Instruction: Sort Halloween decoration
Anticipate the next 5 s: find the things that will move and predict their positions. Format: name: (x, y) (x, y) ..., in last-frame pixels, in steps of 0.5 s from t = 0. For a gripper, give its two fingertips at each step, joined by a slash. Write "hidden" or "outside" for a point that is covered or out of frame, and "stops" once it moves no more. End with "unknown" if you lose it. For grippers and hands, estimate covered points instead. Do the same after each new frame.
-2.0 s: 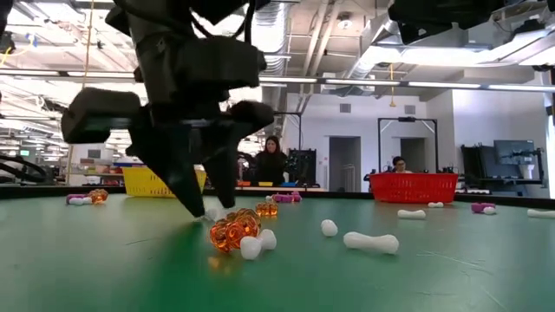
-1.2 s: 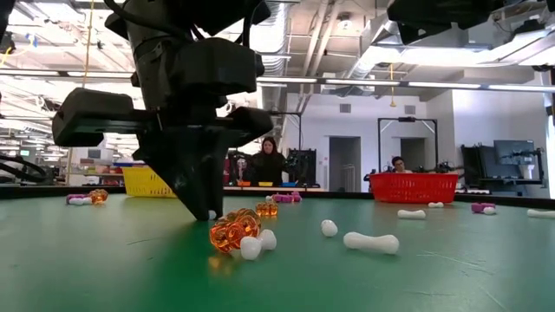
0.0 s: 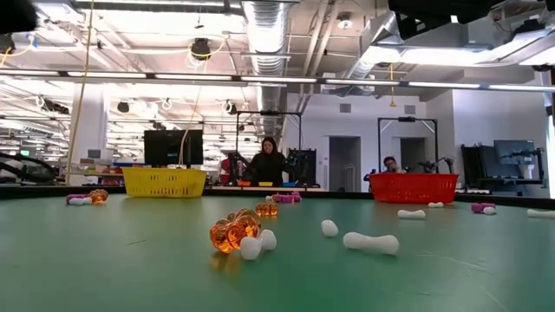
white toy bone: (371, 243) (371, 243) (371, 243) (371, 243) (371, 243) hidden hidden (323, 114) hidden hidden hidden
robot's left gripper: outside outside (52, 78)/(22, 64) (300, 85)/(281, 68) (419, 213)/(408, 219) (381, 265)/(368, 276) (339, 265)/(338, 265) (213, 91)/(213, 91) outside outside outside
robot's right gripper: (394, 0)/(391, 2) outside outside outside outside outside/(392, 1) outside/(392, 1) (395, 2)/(393, 4) (391, 10)/(389, 11) (390, 6)/(388, 8) (386, 9)/(384, 12)

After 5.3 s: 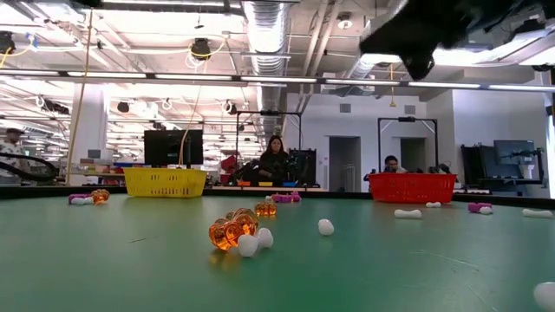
purple toy bone: (294, 197) (294, 197) (294, 197) (294, 197) (293, 195) (291, 176) (291, 112) (190, 129) (181, 155) hidden hidden
translucent orange pumpkin: hidden hidden hidden hidden (268, 192) (236, 198) stops
robot's left gripper: outside (217, 53)/(204, 43) (210, 83)/(203, 77) (178, 81)/(172, 76) (146, 22)/(132, 6) (146, 29)/(132, 14) (147, 33)/(133, 18) (153, 33)/(142, 18) (153, 34)/(142, 20) (151, 32)/(139, 16) (152, 52)/(141, 39)
robot's right gripper: (360, 51)/(360, 52) (316, 113)/(316, 114) (287, 173)/(296, 175) (290, 187)/(302, 188) (285, 200)/(295, 201) (288, 171)/(290, 172) (283, 109)/(286, 110) (189, 125)/(191, 127) (175, 141)/(182, 147) (187, 118)/(197, 132) (258, 135)/(263, 141)

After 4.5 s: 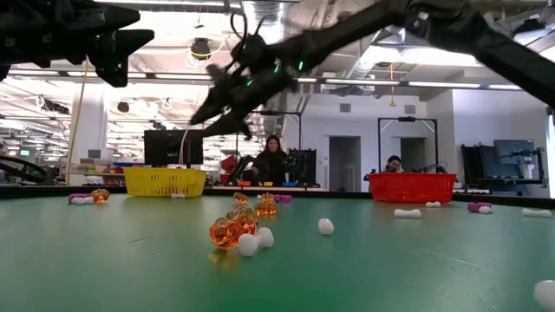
robot's left gripper: (151, 32)/(139, 16) (152, 52)/(141, 39) (157, 63)/(149, 51) (157, 72)/(150, 60) (157, 78)/(151, 67) (157, 79)/(151, 68) (158, 78)/(152, 68) (152, 106)/(157, 99) (151, 107)/(156, 100) (152, 110)/(156, 104) (159, 83)/(158, 71)
robot's right gripper: (187, 118)/(197, 132) (258, 135)/(263, 141) (288, 174)/(292, 174) (287, 194)/(285, 192) (289, 206)/(289, 206) (295, 181)/(295, 181) (221, 151)/(221, 151) outside outside (137, 6)/(136, 12) outside

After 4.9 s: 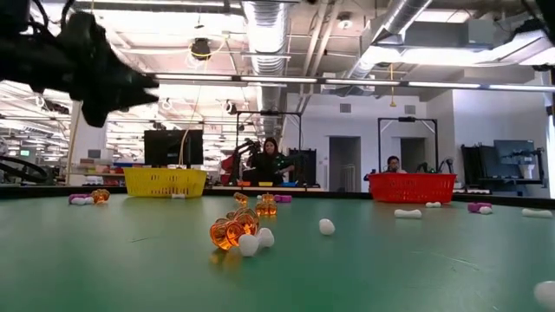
white toy bone: (408, 213) (408, 213) (408, 213) (408, 213) (407, 213) (406, 214) (395, 169) hidden hidden hidden hidden
robot's left gripper: (157, 96)/(158, 85) (182, 79)/(180, 66) (308, 59)/(310, 46) (403, 174)/(409, 171) (410, 207)/(417, 207) (393, 225)/(398, 228) (394, 208)/(394, 208) (300, 97)/(300, 97) outside outside outside
robot's right gripper: outside (409, 41)/(405, 45) (427, 104)/(423, 107) (444, 106)/(439, 108) (434, 101)/(430, 103) (419, 91)/(415, 94) (417, 88)/(414, 91) (417, 86)/(414, 89) (411, 75)/(408, 78) (406, 68)/(403, 71) (403, 60)/(399, 64)

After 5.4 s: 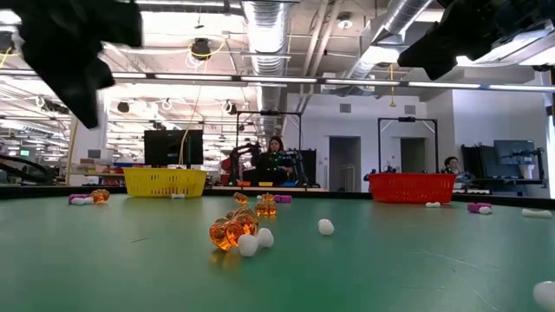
translucent orange pumpkin: (99, 196) (99, 196) (99, 196) (101, 196) (107, 196) (149, 175) (241, 141) (352, 133) (395, 157) (392, 169) hidden
robot's left gripper: (94, 125)/(94, 125) (109, 154)/(109, 154) (121, 157)/(122, 155) (102, 191)/(103, 191) (102, 205)/(102, 205) (115, 197)/(115, 197) (236, 122)/(237, 121) (351, 131)/(351, 131) (395, 157)/(396, 156) (393, 168)/(398, 166) (386, 151)/(396, 146)
robot's right gripper: (401, 58)/(398, 61) (402, 59)/(399, 63) (405, 85)/(402, 87) (402, 90)/(399, 93) (399, 85)/(395, 87) (398, 84)/(395, 86) (398, 84)/(395, 86) (400, 84)/(397, 87) (436, 72)/(432, 75) stops

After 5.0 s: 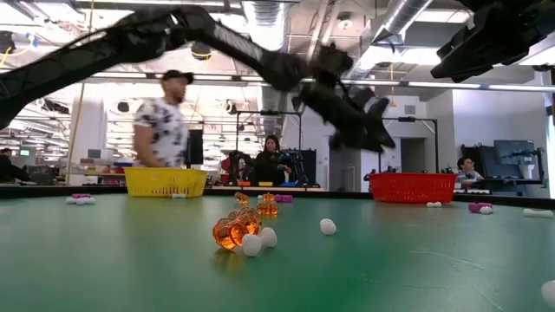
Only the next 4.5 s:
white toy bone: (538, 213) (538, 213) (538, 213) (538, 213) (538, 213) (538, 213) (541, 214) (531, 207) (499, 210) (487, 217)
robot's left gripper: (386, 151)/(396, 146) (299, 111)/(303, 111) (245, 71)/(248, 71) (212, 74)/(211, 65) (200, 96)/(197, 89) (201, 96)/(197, 89) (201, 96)/(198, 89) (201, 96)/(198, 89) (193, 106)/(189, 101) (226, 87)/(219, 72)
robot's right gripper: (437, 71)/(433, 74) (427, 68)/(423, 72) (419, 77)/(415, 80) (429, 113)/(426, 116) (503, 164)/(503, 166) (532, 197)/(534, 197) (541, 227)/(542, 224) (531, 214)/(531, 214) (438, 156)/(438, 156) (431, 146)/(431, 147)

